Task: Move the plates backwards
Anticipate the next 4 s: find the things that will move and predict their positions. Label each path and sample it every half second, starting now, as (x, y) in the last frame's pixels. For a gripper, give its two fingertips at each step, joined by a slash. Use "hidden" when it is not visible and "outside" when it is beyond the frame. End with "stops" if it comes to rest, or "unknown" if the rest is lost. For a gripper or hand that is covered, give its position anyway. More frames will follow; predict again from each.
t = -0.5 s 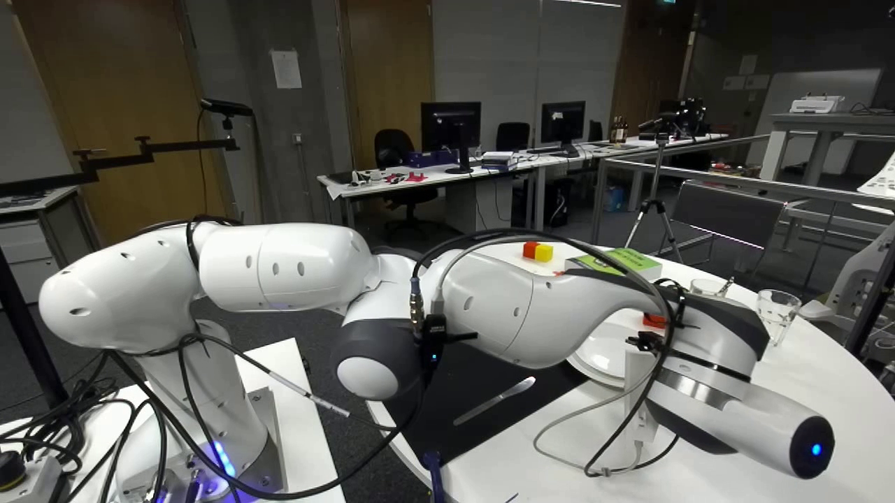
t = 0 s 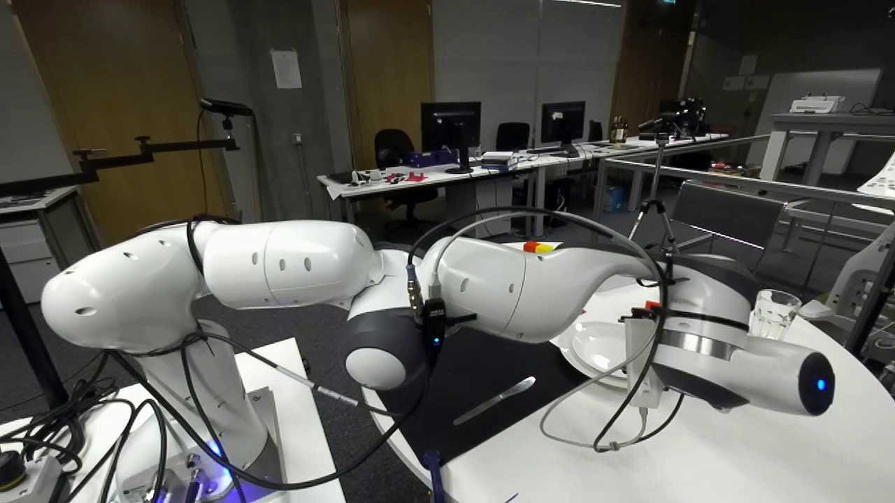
gripper: (621, 368)/(620, 325) (613, 359)/(605, 316) (609, 344)/(595, 304) (601, 323)/(582, 286) (590, 305)/(568, 270) (585, 297)/(558, 264) stops

